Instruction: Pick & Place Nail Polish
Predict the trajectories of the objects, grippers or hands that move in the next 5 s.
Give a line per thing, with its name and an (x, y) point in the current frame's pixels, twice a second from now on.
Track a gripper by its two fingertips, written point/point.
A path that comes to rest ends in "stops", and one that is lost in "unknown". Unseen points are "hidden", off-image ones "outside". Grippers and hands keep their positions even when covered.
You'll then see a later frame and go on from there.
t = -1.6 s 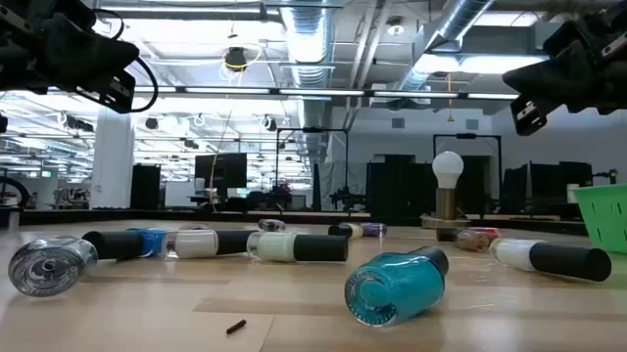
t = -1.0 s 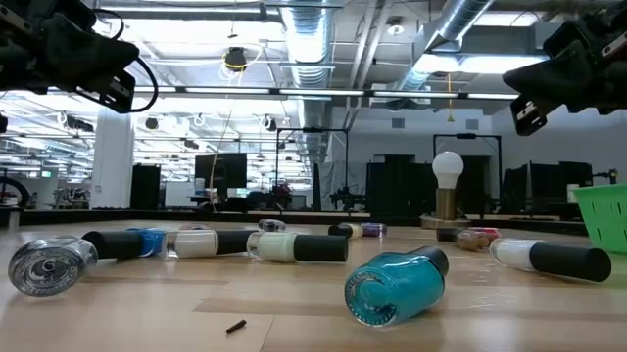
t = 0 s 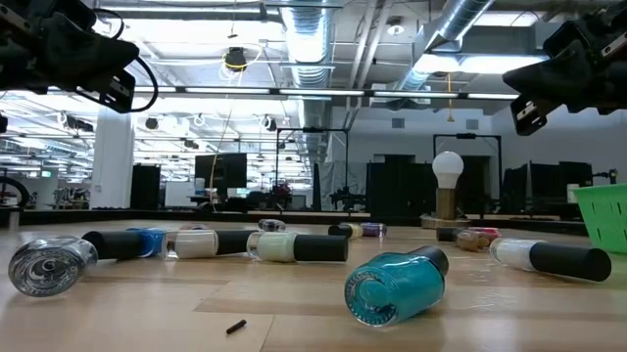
red nail polish bottle: (469, 235) (469, 235) (469, 235) (469, 235) (469, 235) (469, 235) (469, 235) (481, 223) (536, 167) (591, 110) hidden
robot's left gripper: (138, 52)/(136, 51) (138, 45)/(136, 43) (139, 40)/(138, 39) (139, 35)/(137, 33) stops
robot's right gripper: (502, 80)/(502, 80) (500, 19)/(500, 19) outside (432, 77)/(432, 77) (468, 176)/(463, 177) (480, 226)/(463, 220) (488, 253)/(473, 246) (487, 256)/(481, 252) (483, 194)/(481, 194) (594, 99)/(593, 111) outside

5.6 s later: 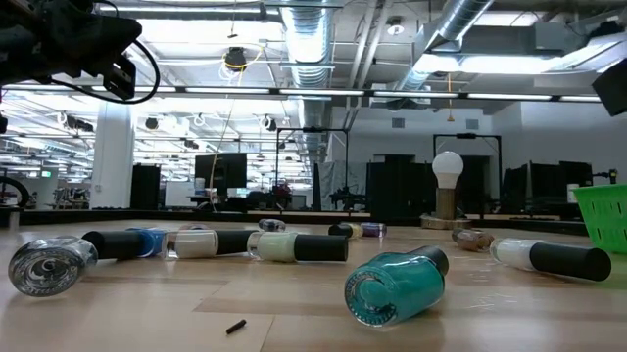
bronze nail polish bottle: (473, 240) (473, 240) (473, 240) (473, 240) (473, 240) (473, 240) (464, 238) (452, 236) hidden hidden hidden
robot's right gripper: outside outside (491, 131)/(504, 154) (467, 210)/(484, 210) (431, 224)/(468, 220) (444, 256)/(489, 253) (455, 257)/(473, 256) (437, 247)/(449, 247) (426, 209)/(433, 210) (550, 98)/(556, 100) outside

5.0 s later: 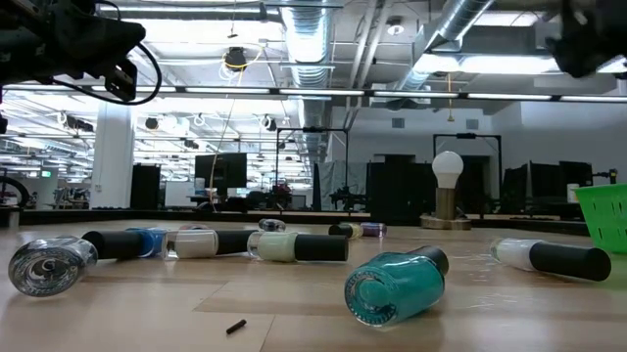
white nail polish bottle: (551, 258) (551, 258) (551, 258) (551, 258) (551, 258) (551, 258) (551, 258) (541, 258) (516, 258) (518, 258) (513, 244)
robot's right gripper: outside outside outside outside outside outside (521, 149)/(525, 160) (507, 216)/(550, 227) (510, 264)/(566, 261) (512, 285)/(544, 284) (540, 285)/(550, 283)

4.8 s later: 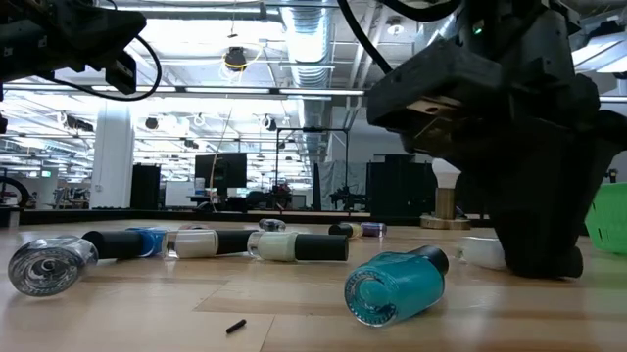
white nail polish bottle: (520, 257) (503, 224) (602, 86) hidden hidden hidden hidden hidden hidden hidden hidden
robot's left gripper: (144, 22)/(143, 20) (144, 22)/(143, 20) (148, 27)/(146, 26) (147, 20)/(145, 18) (146, 15)/(145, 14) (146, 14)/(144, 12) (148, 15)/(147, 14) (148, 15)/(147, 13) (148, 13)/(146, 12) (146, 9)/(145, 7) (146, 6)/(144, 4)
robot's right gripper: (535, 284)/(554, 282) (508, 242)/(517, 242) (614, 90)/(623, 90) outside outside outside outside outside (491, 111)/(499, 123) (362, 171)/(373, 173) (338, 211)/(347, 210)

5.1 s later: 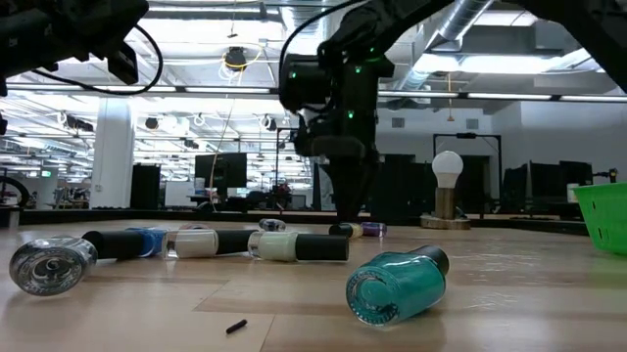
purple nail polish bottle: (365, 230) (365, 230) (364, 195) (420, 65) (556, 40) hidden hidden hidden hidden hidden hidden
robot's right gripper: (341, 220)/(349, 218) (345, 237)/(348, 236) (347, 197)/(349, 197) (401, 67)/(402, 69) (527, 48)/(527, 50) outside outside outside outside outside outside

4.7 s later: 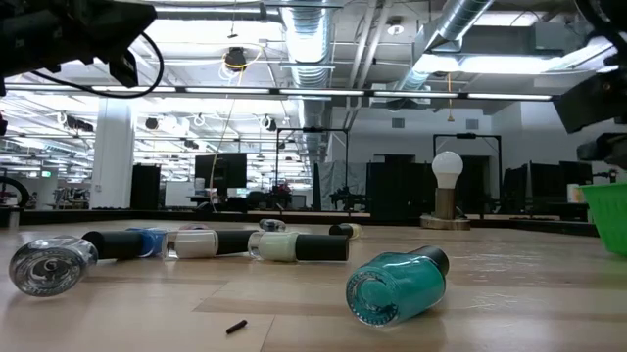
robot's left gripper: (154, 12)/(153, 11) (160, 3)/(160, 3) outside outside outside (150, 43)/(150, 43) (150, 43)/(150, 43) (152, 48)/(152, 48) (147, 71)/(147, 71) stops
robot's right gripper: outside outside (423, 86)/(436, 105) (294, 131)/(311, 138) (246, 172)/(274, 175) (251, 192)/(279, 193) (261, 211)/(289, 210) (264, 234)/(291, 232) (268, 241)/(291, 240) (282, 241)/(284, 241) (282, 204)/(293, 204)

